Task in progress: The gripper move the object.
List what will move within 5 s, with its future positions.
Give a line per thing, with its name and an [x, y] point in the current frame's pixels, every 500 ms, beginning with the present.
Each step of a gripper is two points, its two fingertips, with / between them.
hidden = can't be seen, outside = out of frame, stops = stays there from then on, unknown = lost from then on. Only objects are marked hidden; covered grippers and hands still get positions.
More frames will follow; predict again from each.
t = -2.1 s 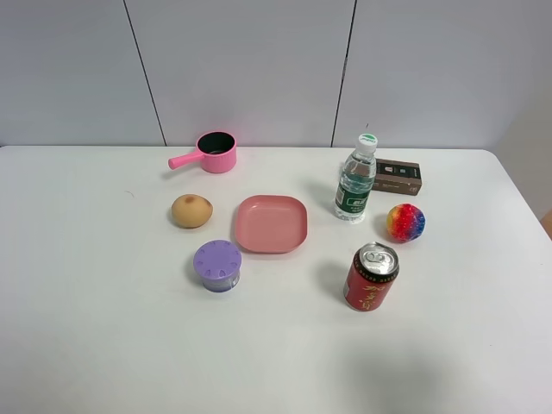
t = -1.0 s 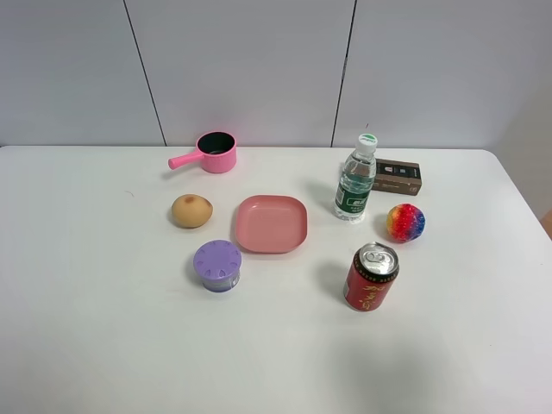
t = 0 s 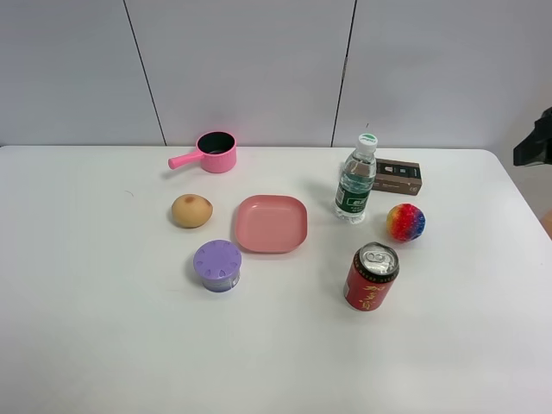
rainbow ball: [405, 223] [405, 223] [405, 223] [405, 223] [405, 223] [405, 223] [407, 223] [412, 223] [392, 177] [344, 143] [232, 156]
black robot gripper: [516, 164]/[550, 164] [474, 187]/[537, 187] [438, 193]/[495, 190] [412, 202]/[463, 194] [400, 213]/[449, 205] [391, 221]/[437, 213] [389, 235]/[431, 228] [395, 235]/[433, 228] [374, 192]/[413, 185] [325, 160]/[364, 151] [214, 176]/[252, 156]

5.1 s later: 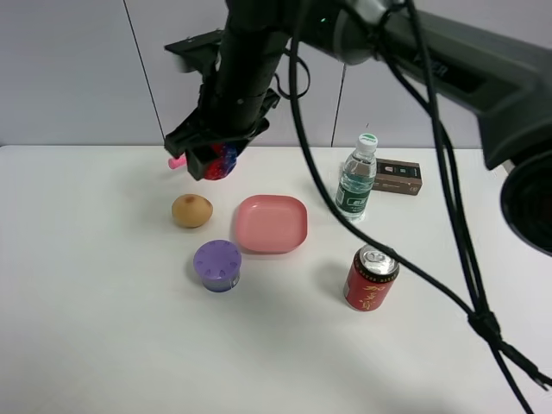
rainbow ball: [214, 158] [148, 204] [149, 231] [151, 257] [154, 266] [148, 261] [148, 268] stops
black robot gripper: [197, 179]/[234, 157] [130, 229]/[162, 203] [135, 255]/[164, 229] [140, 280]/[166, 255] [143, 289]/[168, 263] [141, 284]/[163, 257] [139, 289]/[163, 262] [124, 264]/[146, 243] [108, 240]/[129, 224] [123, 174]/[142, 162] [254, 34]/[270, 23]

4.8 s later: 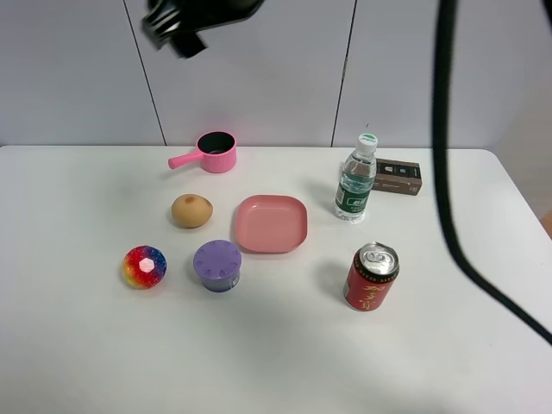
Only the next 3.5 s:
black robot gripper: [185, 57]/[204, 46] [323, 11]/[337, 1] outside outside outside outside outside outside

